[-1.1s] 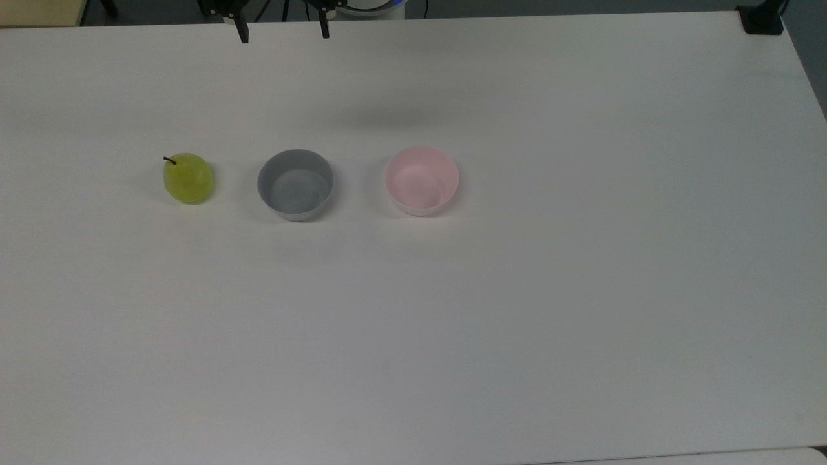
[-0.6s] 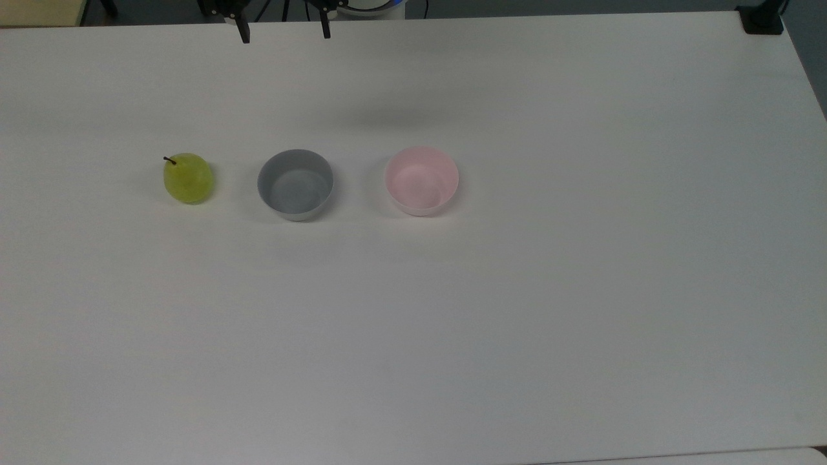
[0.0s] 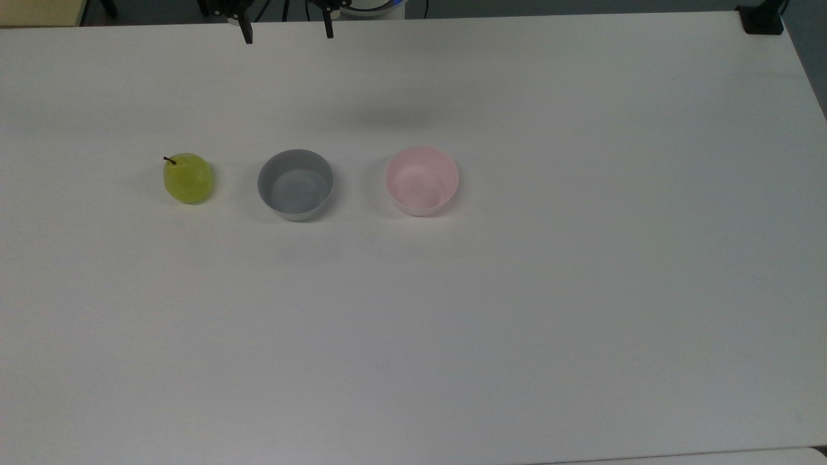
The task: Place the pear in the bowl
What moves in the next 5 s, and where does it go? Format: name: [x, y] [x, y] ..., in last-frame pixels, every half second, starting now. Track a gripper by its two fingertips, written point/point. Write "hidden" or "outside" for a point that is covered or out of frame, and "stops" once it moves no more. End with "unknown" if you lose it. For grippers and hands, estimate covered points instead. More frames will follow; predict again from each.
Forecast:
green pear: [189, 178] [189, 178] [189, 178] [189, 178] [189, 178] [189, 178] [186, 178] [184, 151] [189, 87] [222, 38] [298, 41]
black two-finger gripper: [249, 44]/[329, 37] [220, 46]/[300, 32] [160, 68]/[239, 56] [137, 111]/[209, 103] [142, 150]/[208, 146] [151, 174]/[211, 170] [159, 179]/[208, 177] [156, 155]/[206, 153] [159, 89]/[214, 86] [190, 43]/[250, 35] [266, 47]/[326, 36]

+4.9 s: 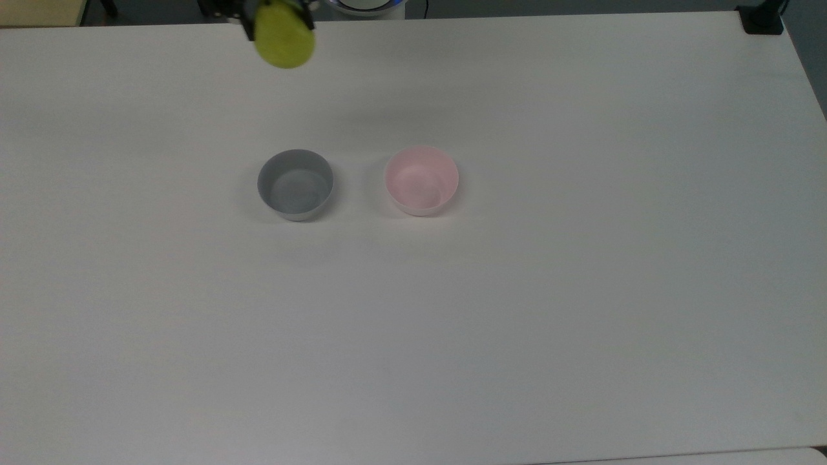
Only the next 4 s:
green pear: [283, 35] [370, 71] [402, 134] [420, 170] stops
black two-finger gripper: [251, 41]/[311, 30] [341, 79]/[395, 66] [377, 140]/[425, 129] [398, 176]/[442, 165] [391, 178]/[443, 169] [372, 161]/[437, 153] [336, 116]/[407, 112] [276, 61]/[354, 63] [229, 22]/[311, 25]

